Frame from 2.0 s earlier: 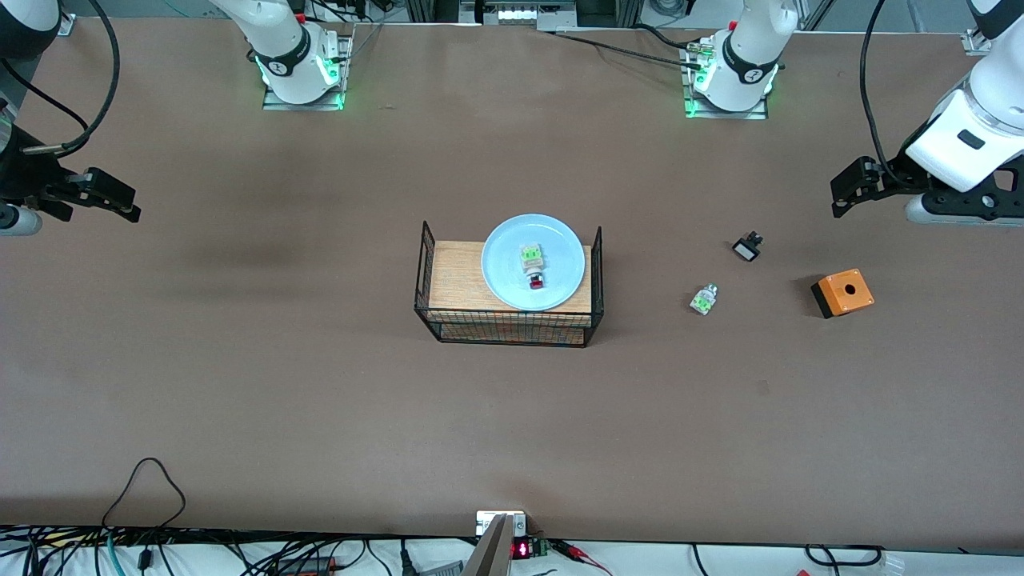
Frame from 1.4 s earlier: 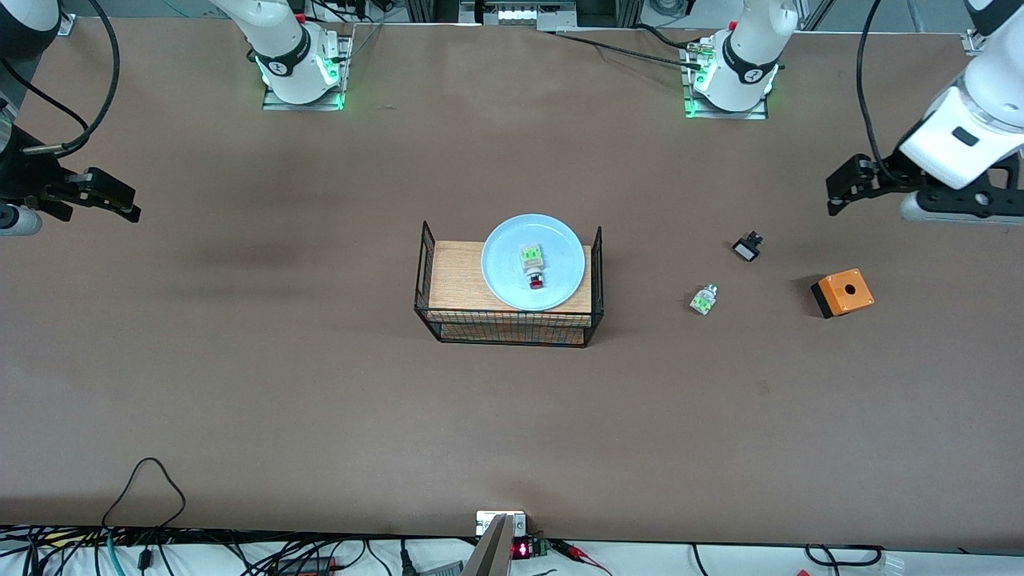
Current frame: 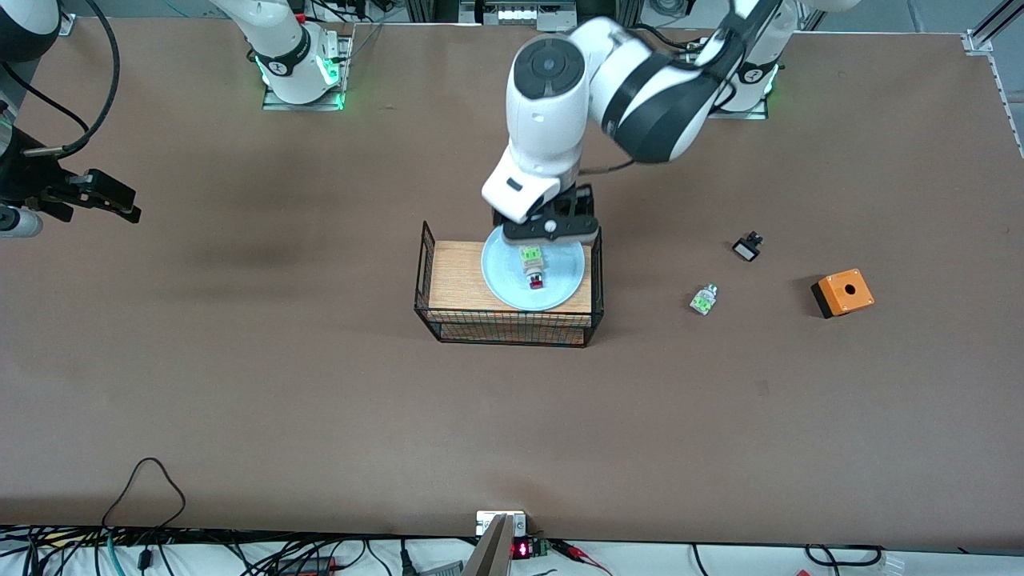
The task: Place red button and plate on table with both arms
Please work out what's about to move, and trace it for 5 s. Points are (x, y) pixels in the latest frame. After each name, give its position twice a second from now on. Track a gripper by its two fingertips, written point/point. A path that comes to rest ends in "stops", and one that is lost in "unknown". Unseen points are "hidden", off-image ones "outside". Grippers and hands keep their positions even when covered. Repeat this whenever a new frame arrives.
red button with green-white body: (533, 266) (533, 266) (533, 266) hidden hidden hidden hidden hidden (738, 346) stops
robot's left gripper: (515, 232)/(568, 227) (506, 263)/(554, 260) (522, 267)/(543, 265) (532, 263)/(554, 261) (646, 268)/(672, 266) (710, 315)/(732, 316) (726, 344)/(745, 347) (726, 345)/(757, 350) (772, 302)/(830, 307) (825, 236)/(893, 238) (832, 221)/(901, 223)
robot's right gripper: (73, 216)/(135, 218) (76, 219)/(138, 220) (76, 219)/(138, 221) (76, 219)/(138, 221) (103, 218)/(157, 226) (260, 199)/(312, 212) (392, 194)/(437, 221) (440, 215)/(475, 249) (460, 219)/(494, 252) (463, 233)/(494, 266) (470, 231)/(502, 263)

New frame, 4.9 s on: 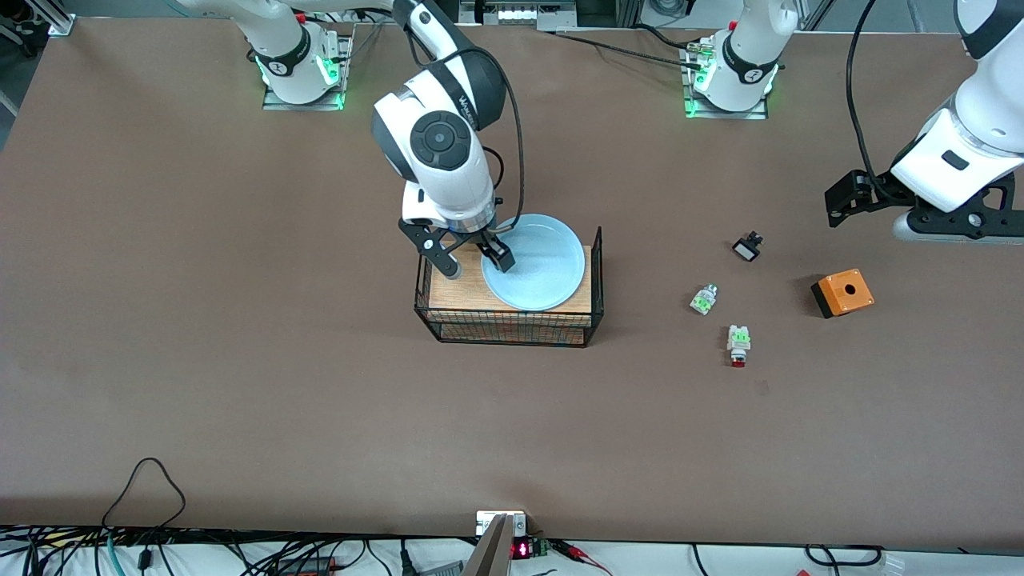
light blue plate: (533, 262) (533, 262) (533, 263) (532, 270) (531, 271) (534, 257) (500, 224) (326, 254) (297, 257) (278, 258) (270, 257)
robot's left gripper: (833, 221)/(902, 223) (842, 222)/(909, 223) (882, 213)/(949, 216) (850, 214)/(915, 215) (851, 214)/(917, 215) (849, 214)/(914, 215) (849, 213)/(916, 214) (839, 210)/(906, 211) (846, 210)/(913, 209) (836, 209)/(902, 205) (840, 210)/(905, 204)
robot's right gripper: (467, 232)/(499, 265) (474, 230)/(504, 259) (480, 237)/(497, 254) (492, 239)/(498, 245) (497, 239)/(498, 240) (499, 224)/(500, 224) (458, 185)/(459, 186) (273, 226)/(274, 227) (198, 234)/(199, 234) (197, 254)/(198, 254) (226, 253)/(227, 253)

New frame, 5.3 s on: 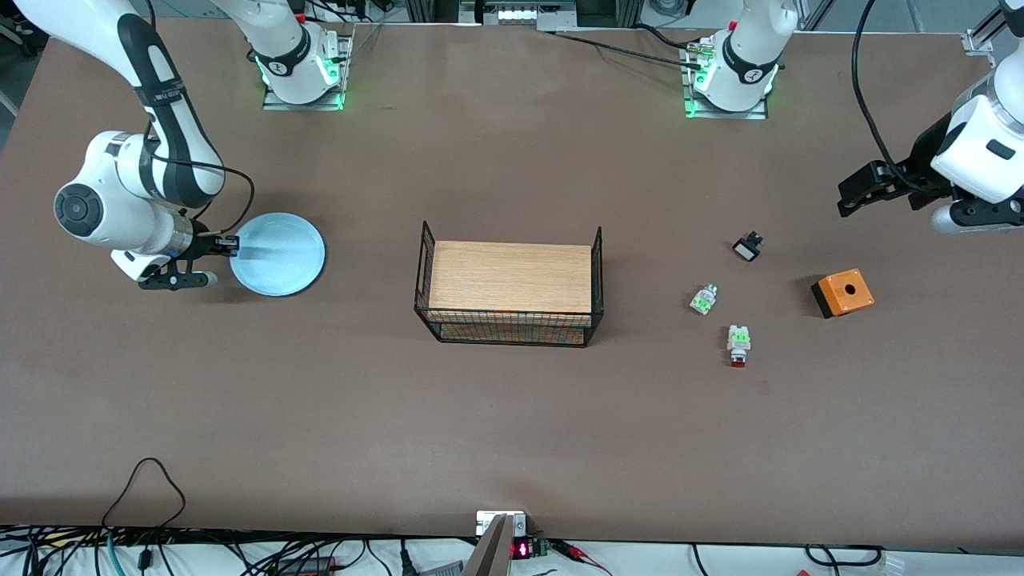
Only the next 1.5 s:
robot's right gripper: (229, 252)/(232, 252) (203, 258)/(234, 258) (187, 258)/(236, 261) (103, 235)/(164, 242)

